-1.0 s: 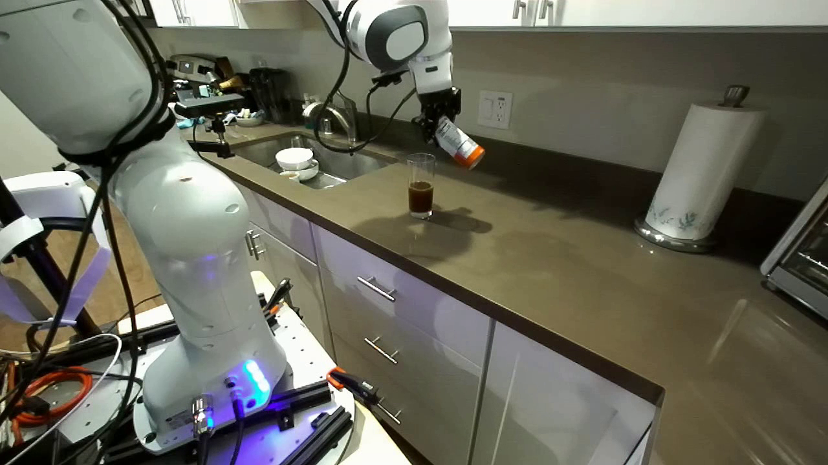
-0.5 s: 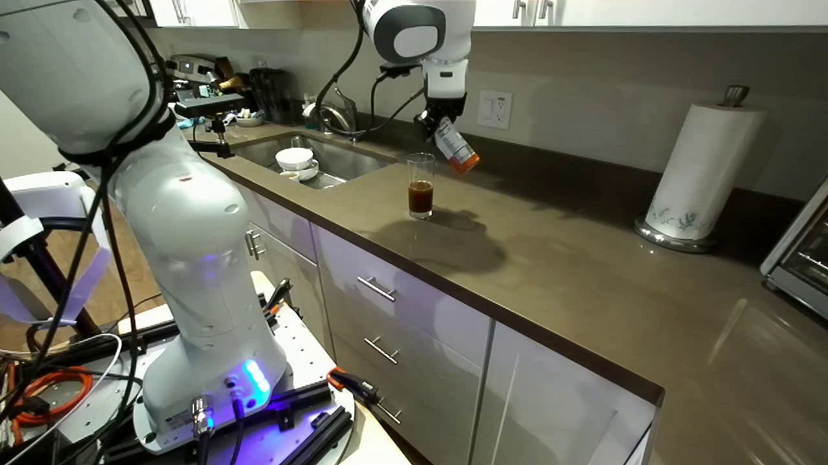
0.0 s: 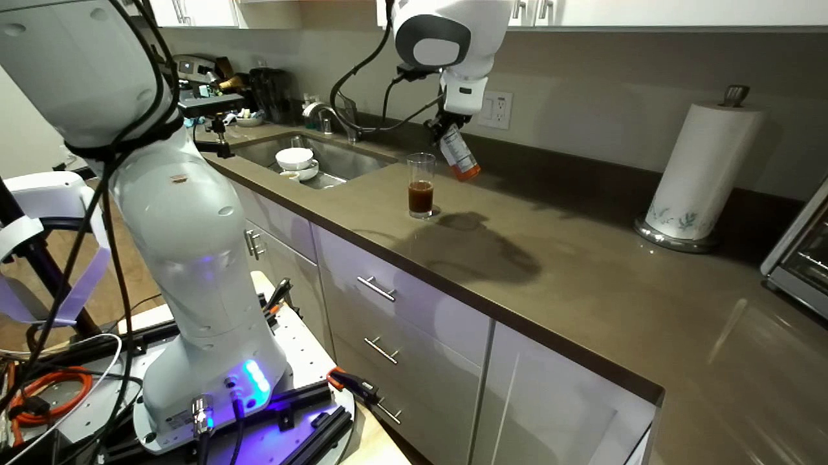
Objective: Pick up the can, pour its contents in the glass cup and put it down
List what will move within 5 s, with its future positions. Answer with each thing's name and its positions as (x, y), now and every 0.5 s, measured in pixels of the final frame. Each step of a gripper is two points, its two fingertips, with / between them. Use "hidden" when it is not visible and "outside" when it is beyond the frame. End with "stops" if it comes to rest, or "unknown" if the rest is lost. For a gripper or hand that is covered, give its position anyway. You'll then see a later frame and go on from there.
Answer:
orange and white can: (457, 151) (461, 161) (465, 172) (469, 179) (473, 184) (479, 192) (485, 199) (488, 206) stops
gripper: (434, 149)/(449, 140) (441, 155)/(456, 147) (444, 162)/(460, 155) (449, 166)/(466, 160) (454, 171)/(470, 167) (462, 177)/(478, 173) (469, 184)/(485, 180) (471, 190)/(487, 186) (472, 194)/(491, 190) (472, 197)/(501, 190) (481, 195)/(510, 187)

